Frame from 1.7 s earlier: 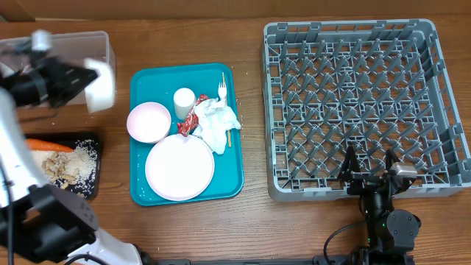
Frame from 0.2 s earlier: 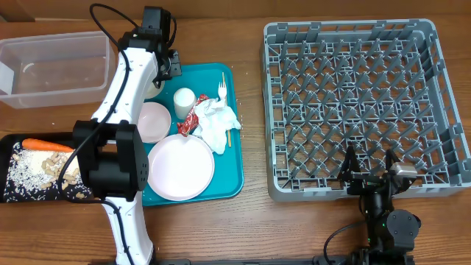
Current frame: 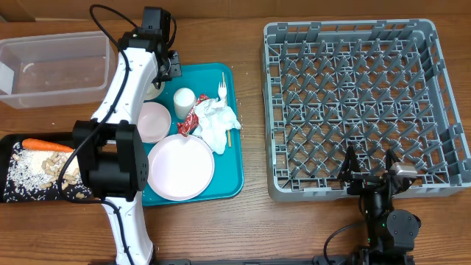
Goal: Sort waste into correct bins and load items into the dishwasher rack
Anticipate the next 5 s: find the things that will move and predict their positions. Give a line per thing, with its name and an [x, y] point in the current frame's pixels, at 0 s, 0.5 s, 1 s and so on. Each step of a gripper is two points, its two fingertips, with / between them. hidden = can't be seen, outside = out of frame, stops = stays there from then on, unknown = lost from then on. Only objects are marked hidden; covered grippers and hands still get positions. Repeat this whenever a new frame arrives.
robot's left gripper: [163, 73]/[163, 73] [164, 78]/[165, 78] [163, 80]/[171, 79] [141, 62]/[180, 54] [143, 68]/[185, 57] [147, 128]/[188, 117] [135, 129]/[176, 116] [79, 132]/[116, 106] [65, 128]/[100, 98] [45, 143]/[75, 110] [46, 143]/[76, 110]
robot's right gripper: [350, 147]/[388, 150] [350, 147]/[388, 150] [350, 147]/[388, 150] [350, 147]/[388, 150] [350, 147]/[388, 150] [350, 147]/[388, 150] [350, 147]/[388, 150] [350, 147]/[388, 150] [350, 147]/[388, 150] [318, 165]/[346, 147] [314, 186]/[324, 160]

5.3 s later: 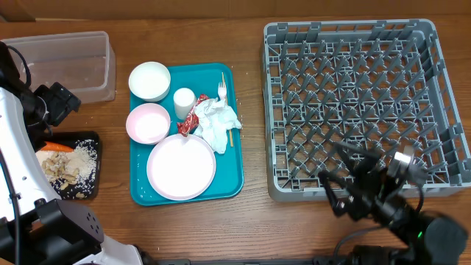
red wrapper: [192, 116] [192, 116] [192, 116] [192, 116] [193, 116] [196, 117] [199, 111] [204, 85] [212, 75] [202, 91] [199, 103]
crumpled white napkin: [216, 124] [216, 124] [216, 124] [216, 124] [216, 124] [216, 125] [216, 122] [219, 110] [225, 104] [216, 115] [210, 124]
robot's right gripper: [321, 171]/[337, 143] [295, 106]/[322, 90] [206, 109]/[239, 94] [192, 119]/[222, 104] [190, 123]/[218, 108] [194, 124]/[221, 112] [210, 122]/[211, 122] [216, 93]/[216, 93] [221, 91]/[221, 91] [210, 108]/[210, 108] [199, 120]/[216, 114]

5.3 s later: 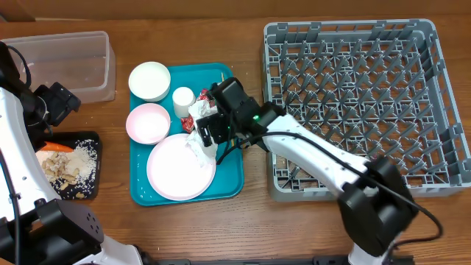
red wrapper: [197, 110] [197, 110] [197, 110] [197, 110] [197, 110] [197, 110] [197, 110] [198, 114] [199, 108] [200, 93] [154, 72]
crumpled white napkin: [206, 130] [206, 130] [206, 130] [206, 130] [206, 130] [206, 131] [206, 132] [208, 136] [207, 131] [205, 121] [166, 100]
robot's left gripper: [46, 143]/[76, 110] [45, 143]/[75, 110] [65, 138]/[89, 103] [145, 109]/[180, 97] [187, 113]/[224, 118] [183, 116]/[218, 114] [184, 125]/[218, 122] [187, 122]/[216, 120] [197, 129]/[201, 129] [202, 114]/[202, 114] [159, 73]/[159, 73]
robot's right gripper: [201, 131]/[232, 120] [316, 61]/[364, 64] [397, 79]/[441, 100] [381, 83]/[422, 101] stops

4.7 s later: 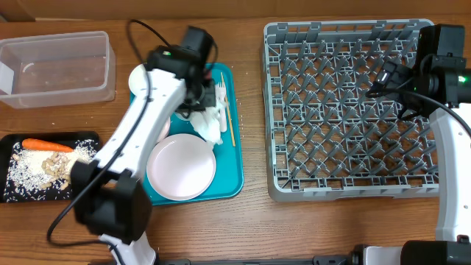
red wrapper: [200, 87] [123, 61] [45, 36] [43, 64] [49, 69] stops
crumpled white napkin: [204, 117] [140, 89] [76, 61] [64, 72] [61, 76] stops
robot's left gripper: [196, 102]/[196, 102] [118, 49]/[118, 49] [44, 47]/[45, 46] [22, 74]/[49, 49] [35, 78]/[61, 46] [28, 134]/[57, 98] [15, 156]/[39, 116] stops
robot's right gripper: [380, 83]/[421, 101] [380, 83]/[421, 101] [380, 83]/[421, 101] [380, 83]/[421, 101] [380, 83]/[421, 101] [380, 83]/[421, 101] [338, 71]/[367, 88] [218, 84]/[251, 77] [183, 85]/[215, 75] [175, 92]/[204, 82] [170, 107]/[198, 94]

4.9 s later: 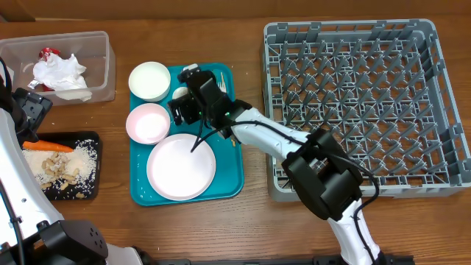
white cup: [185, 104] [185, 104] [192, 96] [217, 88] [315, 76] [391, 70] [383, 83] stops
robot's right gripper: [170, 106]/[198, 93] [171, 103]/[198, 90] [177, 100]/[197, 91] [203, 72]/[225, 65] [374, 30]/[400, 37] [386, 53]/[409, 62] [376, 62]/[409, 74] [345, 34]/[379, 43] [205, 111]/[236, 99] [200, 151]/[223, 144] [207, 162]/[217, 159]

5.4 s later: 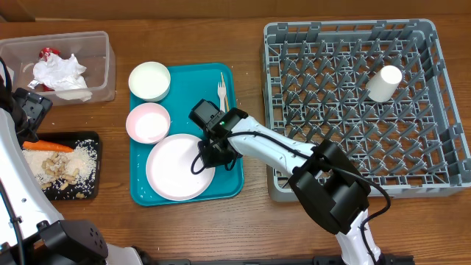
white bowl: [150, 82] [143, 93] stops
pink plate: [180, 167] [205, 164] [268, 76] [337, 32] [347, 49] stops
pink bowl: [149, 124] [149, 135] stops
robot's right gripper: [214, 162]/[214, 162] [238, 153]/[239, 153] [314, 71]/[314, 71] [385, 39]/[385, 39] [388, 55]/[388, 55] [356, 66]/[379, 67] [239, 56]/[276, 50] [170, 116]/[201, 107] [154, 158]/[180, 150] [163, 148]/[174, 144] [191, 147]/[191, 147]

